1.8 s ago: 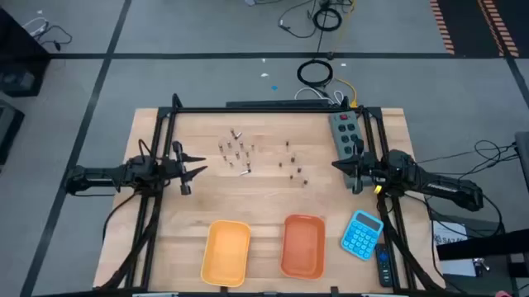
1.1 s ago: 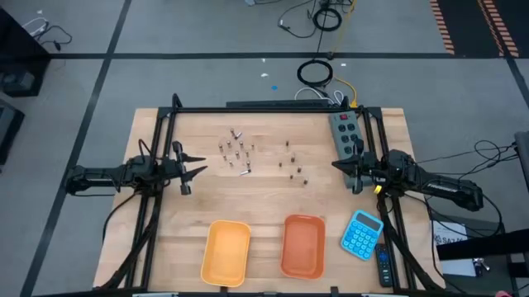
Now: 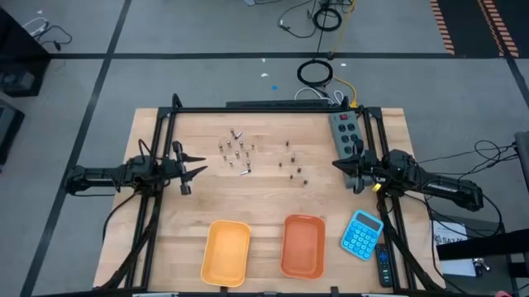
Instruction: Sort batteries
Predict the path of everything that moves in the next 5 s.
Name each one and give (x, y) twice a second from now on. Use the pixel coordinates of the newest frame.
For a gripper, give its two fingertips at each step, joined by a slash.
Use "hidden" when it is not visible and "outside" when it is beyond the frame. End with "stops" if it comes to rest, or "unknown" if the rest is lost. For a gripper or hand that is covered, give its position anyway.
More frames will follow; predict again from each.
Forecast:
robot's left gripper: (207, 160)/(208, 168) (202, 153)/(204, 160) (202, 158)/(202, 165) (199, 145)/(201, 151) (203, 147)/(205, 154) (212, 145)/(215, 152) (217, 145)/(220, 151) (218, 153)/(221, 160) (214, 150)/(219, 157) (214, 146)/(218, 153) (217, 144)/(222, 151)
robot's right gripper: (332, 163)/(332, 163) (332, 163)/(332, 163) (332, 165)/(332, 165) (334, 156)/(334, 156) (327, 161)/(327, 161) (317, 161)/(317, 161) (299, 173)/(299, 173) (300, 177)/(300, 174) stops

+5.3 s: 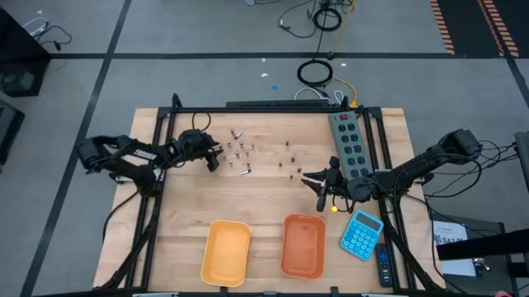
silver battery: (221, 148) (221, 148) (217, 143) (216, 147) (219, 167) (223, 196) (225, 222) (217, 236) (224, 234) (230, 232) (236, 229)
robot's left gripper: (220, 144)/(224, 151) (223, 147)/(224, 148) (218, 141)/(219, 143) (218, 145)/(219, 147) (222, 175)/(222, 177) (225, 196)/(226, 199) (226, 223)/(225, 226) (218, 236)/(218, 239) (223, 237)/(222, 240) (224, 231)/(223, 234) (224, 225)/(223, 234)

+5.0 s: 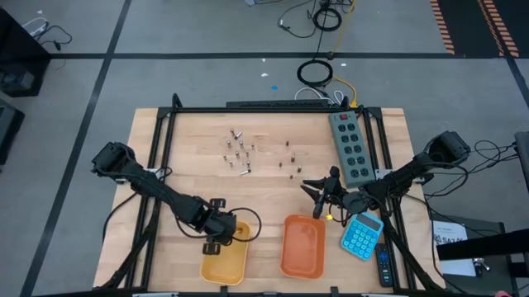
silver battery: (236, 229) (231, 223) (227, 216) (222, 210) stops
yellow tray: (225, 252) (222, 244) (218, 236) (215, 229) stops
robot's left gripper: (224, 225)/(223, 234) (215, 210)/(215, 219) (209, 204)/(209, 213) (217, 179)/(218, 188) (225, 161)/(227, 170) (220, 162)/(222, 171) (207, 158)/(210, 166) (206, 155)/(210, 162) (209, 152)/(213, 159) stops
robot's right gripper: (301, 185)/(303, 182) (301, 185)/(303, 182) (301, 186)/(303, 182) (289, 193)/(291, 189) (283, 206)/(285, 201) (287, 207)/(289, 203) (285, 204)/(287, 199) (282, 201)/(283, 197) (283, 198)/(285, 194) stops

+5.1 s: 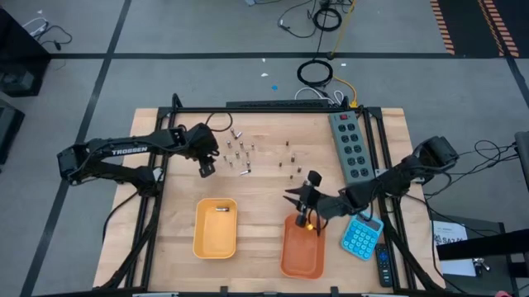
robot's left gripper: (213, 153)/(215, 161) (210, 155)/(213, 161) (207, 151)/(211, 157) (211, 158)/(214, 164) (211, 155)/(215, 162) (213, 158)/(215, 165) (220, 154)/(223, 163) (224, 153)/(227, 161) (224, 156)/(225, 157) (216, 147)/(217, 148) (206, 174)/(207, 175)
robot's right gripper: (283, 195)/(285, 190) (281, 188)/(282, 183) (280, 184)/(281, 179) (280, 184)/(281, 180) (281, 188)/(282, 184) stops

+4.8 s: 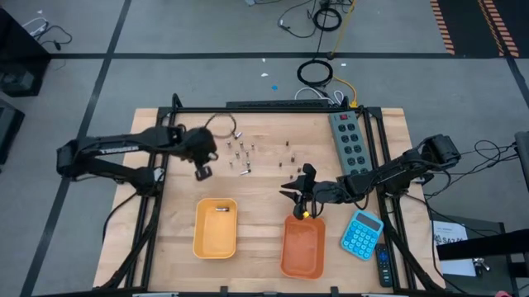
robot's left gripper: (210, 159)/(210, 160) (207, 193)/(207, 194) (209, 209)/(209, 211) (211, 221)/(211, 226) (217, 213)/(216, 221) (231, 189)/(230, 198) (245, 177)/(244, 186) (247, 171)/(246, 180) (247, 172)/(246, 181) (248, 166)/(247, 175) (248, 160)/(248, 169)
robot's right gripper: (280, 191)/(281, 187) (279, 190)/(281, 186) (279, 191)/(280, 187) (278, 192)/(280, 188) (279, 193)/(280, 189) (290, 184)/(292, 180) (301, 184)/(307, 177) (302, 182)/(307, 175) (303, 181)/(307, 175) (303, 179)/(304, 177) (303, 178)/(304, 177)

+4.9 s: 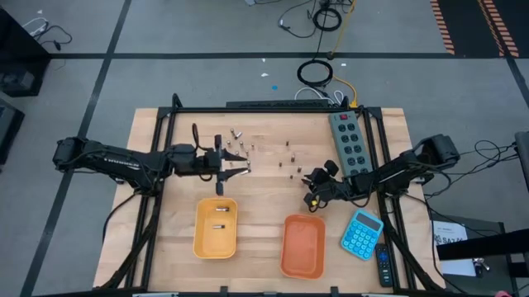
black and copper battery: (305, 181) (297, 198) (298, 218) (298, 230) (300, 232) (305, 231) (308, 230) (309, 229) (310, 228) (308, 229) (307, 233)
black and copper battery: (299, 171) (299, 171) (299, 171) (299, 171) (299, 171) (299, 171) (299, 171) (300, 174) (304, 202) (305, 235) (303, 245)
robot's left gripper: (248, 160)/(248, 169) (247, 163)/(248, 172) (247, 168)/(247, 177) (248, 170)/(247, 179) (248, 171)/(247, 180) stops
robot's right gripper: (303, 178)/(304, 177) (296, 186)/(296, 184) (298, 225)/(299, 222) (297, 204)/(299, 197) (296, 170)/(299, 164) (299, 168)/(303, 161) (294, 169)/(298, 162) (298, 170)/(298, 169) (302, 210)/(302, 209) (304, 244)/(304, 242) (301, 249)/(301, 247)

